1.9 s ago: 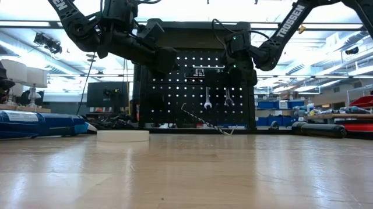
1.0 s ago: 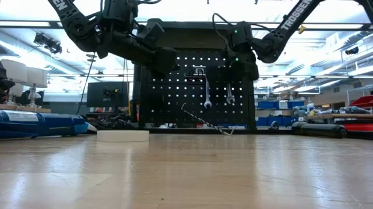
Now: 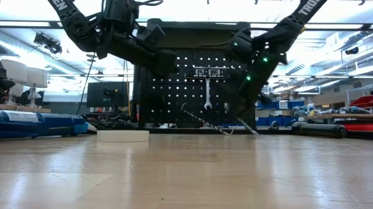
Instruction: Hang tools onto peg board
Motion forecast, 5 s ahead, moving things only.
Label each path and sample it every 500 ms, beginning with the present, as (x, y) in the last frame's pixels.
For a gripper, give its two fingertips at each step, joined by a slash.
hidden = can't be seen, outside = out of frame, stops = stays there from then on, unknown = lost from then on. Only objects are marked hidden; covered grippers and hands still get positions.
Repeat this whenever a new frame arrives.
smaller silver wrench: (243, 122) (251, 137) stops
robot's right gripper: (229, 119)/(232, 119) (207, 91)/(215, 92) (196, 82)/(207, 81) (197, 84)/(209, 84) (201, 85)/(213, 86) (202, 85)/(213, 86) (203, 84)/(215, 86) (202, 85)/(214, 86) (201, 88)/(212, 89) stops

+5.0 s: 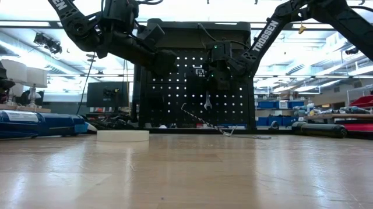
larger silver wrench: (207, 93) (208, 93) (208, 93) (208, 93) (208, 93) (209, 92) (210, 91) (211, 90) (212, 89) (231, 98) (263, 134)
robot's left gripper: (169, 66)/(177, 70) (169, 66)/(177, 70) (169, 66)/(177, 70) (169, 66)/(177, 70) (169, 67)/(177, 70) (169, 67)/(177, 70) (169, 67)/(177, 70) (169, 67)/(177, 70) (169, 67)/(177, 70) (172, 70)/(179, 74) (172, 74)/(178, 79)
robot's right gripper: (203, 88)/(213, 89) (205, 88)/(211, 89) (206, 88)/(210, 89) (206, 89)/(208, 89) (206, 89)/(208, 89) (206, 89)/(209, 89) (205, 90)/(208, 90) (207, 88)/(209, 88) (206, 86)/(208, 86) (222, 101)/(224, 100) (247, 136)/(251, 136)

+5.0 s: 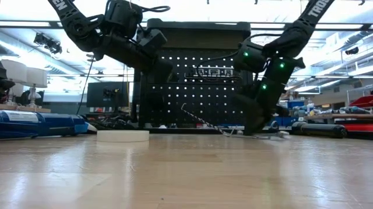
robot's left gripper: (172, 74)/(178, 79) (173, 68)/(180, 72) (164, 65)/(173, 69) (175, 67)/(182, 70) stops
robot's right gripper: (247, 136)/(251, 136) (226, 112)/(233, 113) (218, 74)/(223, 75) (218, 46)/(222, 46) (222, 53)/(225, 51) (210, 63)/(211, 60) (217, 69)/(220, 63) (223, 73)/(226, 67) (222, 73)/(224, 68) (221, 73)/(223, 67) (208, 72)/(209, 65)

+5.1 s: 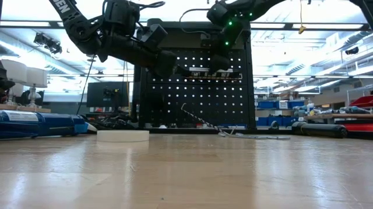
black and silver spirit level: (210, 73) (210, 73) (210, 73) (217, 78) (229, 88) (240, 98) (244, 112) (246, 128) (246, 131) stops
robot's left gripper: (177, 67)/(183, 70) (177, 67)/(183, 70) (177, 67)/(183, 70) (177, 67)/(184, 70) (177, 67)/(184, 70) (176, 71)/(182, 75) (173, 73)/(179, 77) (173, 72)/(180, 76) (174, 69)/(181, 72) (180, 67)/(186, 69) (185, 66)/(190, 67)
robot's right gripper: (208, 74)/(208, 67) (209, 74)/(209, 69) (210, 73)/(210, 71) (213, 72)/(213, 69) (219, 58)/(219, 56) (242, 88)/(242, 89) (248, 119)/(247, 121) (219, 85)/(220, 82) (213, 68)/(222, 67) (208, 70)/(221, 69) (215, 71)/(229, 72)

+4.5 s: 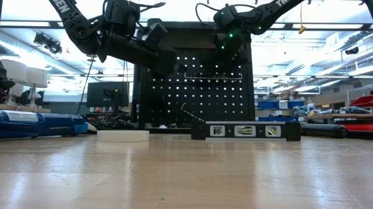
robot's right gripper: (208, 70)/(221, 69) (215, 71)/(229, 72) (214, 70)/(227, 73) (215, 72)/(229, 74) (212, 64)/(226, 66) (215, 71)/(224, 68) (222, 75)/(223, 67) (226, 78)/(225, 70) (227, 79)/(226, 72) (226, 83)/(225, 77) (221, 80)/(221, 75)

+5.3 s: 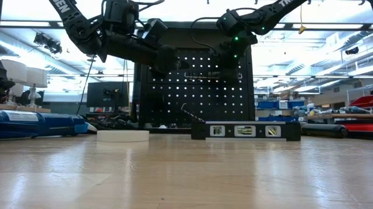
small dark metal tool: (220, 75) (220, 74) (221, 70) (226, 74) (238, 106) hidden hidden hidden hidden hidden hidden
robot's left gripper: (183, 63)/(189, 66) (183, 64)/(189, 66) (183, 64)/(189, 66) (183, 64)/(188, 66) (183, 62)/(189, 64) (183, 62)/(189, 64) (183, 62)/(189, 64) (184, 64)/(189, 67) (175, 20)/(182, 18) outside outside/(159, 0)
robot's right gripper: (221, 78)/(221, 75) (221, 77)/(222, 75) (224, 73)/(225, 71) (230, 76)/(231, 74) (239, 98)/(239, 98) (244, 107)/(244, 109) (234, 93)/(238, 92) (197, 32)/(199, 37) (213, 34)/(214, 36) (217, 65)/(217, 66) (217, 74)/(216, 74)

